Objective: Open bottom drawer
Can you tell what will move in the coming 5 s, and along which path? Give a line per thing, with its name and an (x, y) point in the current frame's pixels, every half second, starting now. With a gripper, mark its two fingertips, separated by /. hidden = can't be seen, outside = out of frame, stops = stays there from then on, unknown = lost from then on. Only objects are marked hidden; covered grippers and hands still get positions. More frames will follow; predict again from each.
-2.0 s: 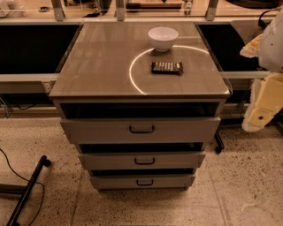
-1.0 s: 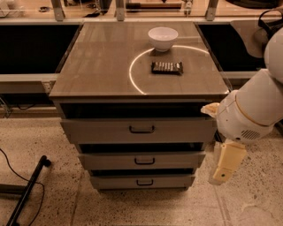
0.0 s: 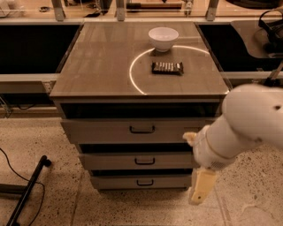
robot gripper with yellow fingers: (184, 136)/(194, 202) (173, 150)/(181, 211) (170, 155)/(177, 214) (171, 158)/(178, 214) (171, 164)/(179, 216) (172, 168)/(180, 218) (171, 170)/(181, 218) (171, 174)/(183, 219) (172, 176)/(184, 219) (175, 178)/(184, 219) (175, 178)/(183, 217)

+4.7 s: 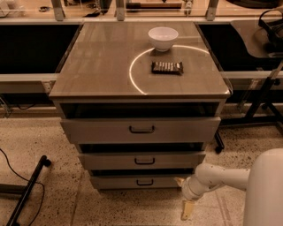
robot gripper with yellow fingers: (176, 179)/(184, 218) (174, 178)/(183, 217) (173, 176)/(182, 213) (173, 173)/(181, 209) (173, 171)/(180, 206) (173, 170)/(178, 202) (172, 170)/(176, 199) (171, 176)/(173, 193) (171, 178)/(172, 191) stops

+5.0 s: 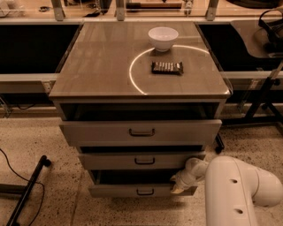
small gray drawer with black handle: (143, 185) (142, 185) (142, 185) (141, 184) (140, 184) (140, 184) (139, 184) stops
wide gray drawer with black handle: (141, 127) (140, 127) (139, 127) (138, 127) (137, 127) (135, 127) (135, 128) (134, 128) (134, 128) stops
robot gripper with yellow fingers: (171, 179)/(172, 192) (170, 179)/(172, 192) (170, 179)/(171, 192) (169, 178)/(171, 191) (168, 177)/(170, 191) (168, 176)/(170, 189) (168, 176)/(169, 189) (167, 176)/(168, 189) stops

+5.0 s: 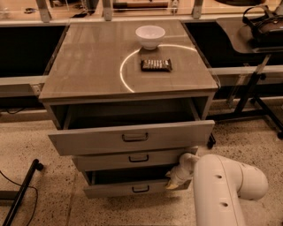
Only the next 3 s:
robot gripper with yellow fingers: (166, 175)/(167, 188) (166, 175)/(167, 188) (166, 171)/(170, 194) (166, 168)/(173, 200) (167, 169)/(173, 202) (168, 172)/(176, 206) (171, 175)/(180, 211)

